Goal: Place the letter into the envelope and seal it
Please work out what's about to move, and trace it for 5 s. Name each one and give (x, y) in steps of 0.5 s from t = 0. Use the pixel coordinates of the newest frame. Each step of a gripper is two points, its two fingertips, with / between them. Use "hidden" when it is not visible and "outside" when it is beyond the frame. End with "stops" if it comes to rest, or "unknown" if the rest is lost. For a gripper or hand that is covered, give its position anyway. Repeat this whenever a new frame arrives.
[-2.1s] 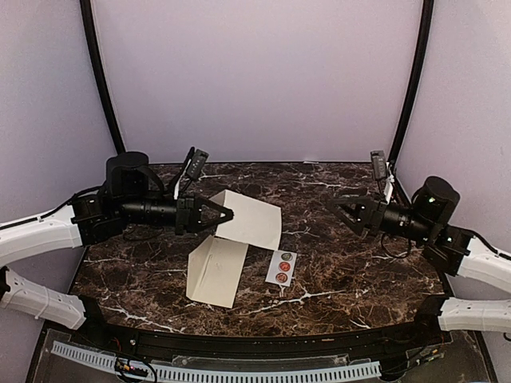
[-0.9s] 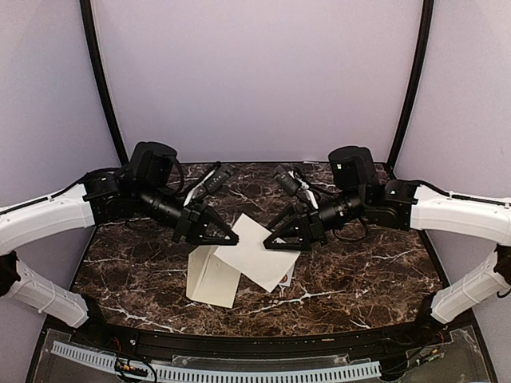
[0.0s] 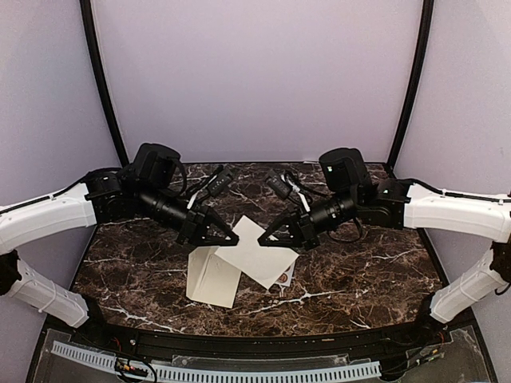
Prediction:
folded white letter: (257, 252) (258, 251) (258, 248) (257, 246) (254, 226) (250, 197) (246, 195) (241, 203) (222, 218) (200, 236) (196, 248)
robot's left gripper: (236, 239)/(237, 241) (231, 220)/(236, 234) (236, 233)/(236, 235) (236, 235)/(236, 235) (227, 218)/(233, 231) (231, 205)/(233, 210) (234, 199)/(233, 200) (234, 202)/(234, 202) (209, 212)/(209, 212) (194, 232)/(194, 232) (191, 245)/(191, 245)
robot's right gripper: (260, 242)/(260, 242) (260, 242)/(260, 242) (261, 239)/(261, 238) (260, 239)/(260, 238) (261, 225)/(261, 224) (260, 186)/(260, 185) (257, 187)/(257, 187) (257, 191)/(259, 188) (269, 208)/(282, 207) (257, 234)/(274, 232) (253, 240)/(271, 239)

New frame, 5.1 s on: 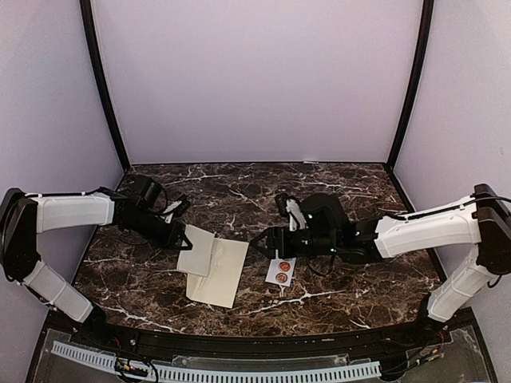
folded white letter: (196, 251) (196, 263) (194, 260) (193, 265) (194, 269) (195, 270) (196, 270) (197, 270) (199, 269) (204, 268) (210, 267)
robot's left gripper: (190, 247)/(190, 247) (189, 260)/(189, 260) (187, 256)/(188, 256) (185, 262)/(185, 261) (185, 266)/(185, 266) (185, 269)/(185, 269) (187, 269)/(187, 269) (188, 267)/(189, 267) (190, 268)/(191, 268) (196, 268)/(196, 268) (205, 266)/(205, 266)
robot's right gripper: (252, 243)/(271, 243) (246, 255)/(264, 256) (245, 254)/(263, 255) (244, 254)/(262, 255) (238, 257)/(256, 258) (232, 262)/(249, 263) (229, 266)/(246, 266) (227, 266)/(243, 266) (226, 266)/(241, 266) stops

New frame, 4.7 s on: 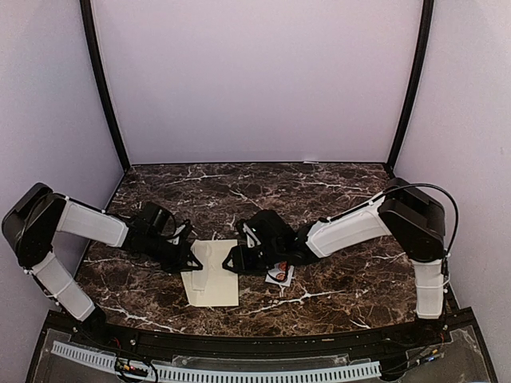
robot's left gripper: (201, 268)/(202, 267) (200, 262)/(205, 261) (190, 253)/(200, 252) (191, 259)/(200, 259) (193, 261)/(199, 260) (199, 261)/(201, 261) (205, 261)/(206, 261) (203, 260)/(208, 260) (201, 260)/(206, 260) (205, 263)/(207, 263) (205, 249)/(213, 249)
robot's right gripper: (224, 266)/(239, 266) (226, 265)/(242, 265) (229, 252)/(245, 252) (231, 263)/(246, 263) (229, 264)/(241, 265) (227, 264)/(237, 264) (228, 264)/(236, 264) (228, 264)/(237, 264) (228, 263)/(237, 264) (228, 263)/(236, 264) (231, 254)/(243, 254)

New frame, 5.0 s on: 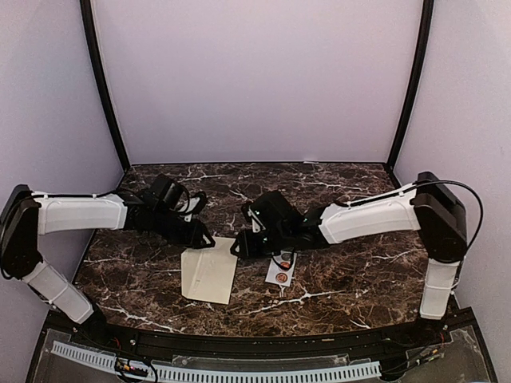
cream envelope: (210, 269) (210, 269) (210, 269) (211, 269) (214, 270) (216, 271) (217, 271) (217, 271) (218, 271) (220, 271) (222, 271)
round green seal sticker: (287, 257) (287, 257) (287, 257) (287, 257) (287, 257) (287, 257) (286, 257) (283, 255) (280, 252) (276, 247) (275, 242)
robot's left gripper: (205, 244)/(213, 244) (171, 220)/(182, 218) (164, 246)/(176, 244) (178, 256)/(185, 255) (189, 261)/(195, 260) (196, 264)/(201, 263) (200, 264)/(205, 264) (203, 266)/(208, 265) (205, 266)/(209, 266) stops
robot's right gripper: (232, 251)/(244, 250) (281, 236)/(296, 236) (295, 245)/(309, 246) (290, 250)/(300, 251) (288, 251)/(295, 252) (288, 254)/(293, 254) (289, 253)/(291, 254) (286, 251)/(287, 251) (279, 249)/(280, 249) (275, 245)/(276, 245) (274, 235)/(274, 235)

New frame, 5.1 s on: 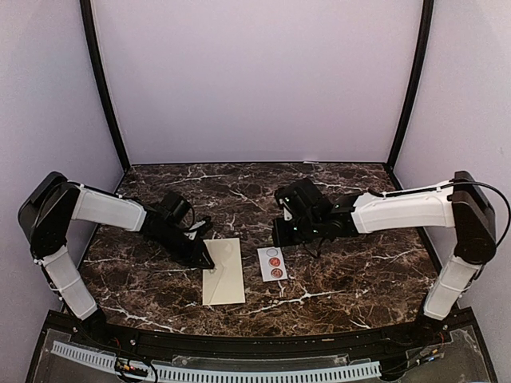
round green seal sticker: (275, 242) (271, 250) (246, 259) (227, 266) (226, 269) stops
robot's left gripper: (208, 267)/(213, 267) (209, 267)/(214, 267) (211, 269)/(215, 269) (211, 269)/(216, 269) (211, 269)/(216, 269) (212, 269)/(216, 269) (215, 269)/(219, 269) (223, 264)/(225, 264) (224, 271)/(226, 271) stops
robot's right gripper: (274, 236)/(274, 236) (272, 244)/(272, 244) (241, 254)/(242, 254) (228, 262)/(229, 262) (227, 266)/(228, 266) (229, 268)/(230, 268) (229, 268)/(229, 268) (229, 268)/(229, 268) (229, 268)/(229, 268) (229, 264)/(234, 263) (230, 257)/(231, 257)

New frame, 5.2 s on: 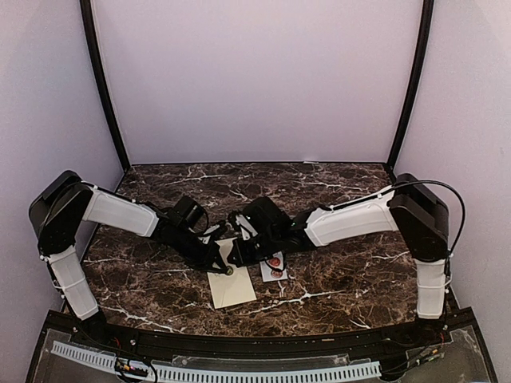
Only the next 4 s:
robot's left gripper: (224, 271)/(225, 271) (224, 271)/(225, 271) (224, 271)/(225, 271) (224, 271)/(225, 271) (224, 271)/(225, 271) (224, 271)/(225, 271) (221, 235)/(228, 236) (189, 203)/(209, 199) (112, 207)/(132, 196)
robot's right gripper: (229, 260)/(229, 260) (230, 268)/(230, 268) (230, 268)/(231, 267) (232, 268)/(233, 268) (231, 272)/(232, 272) (230, 273)/(231, 273) (231, 258)/(238, 257) (261, 227)/(289, 226) (366, 197)/(390, 205)

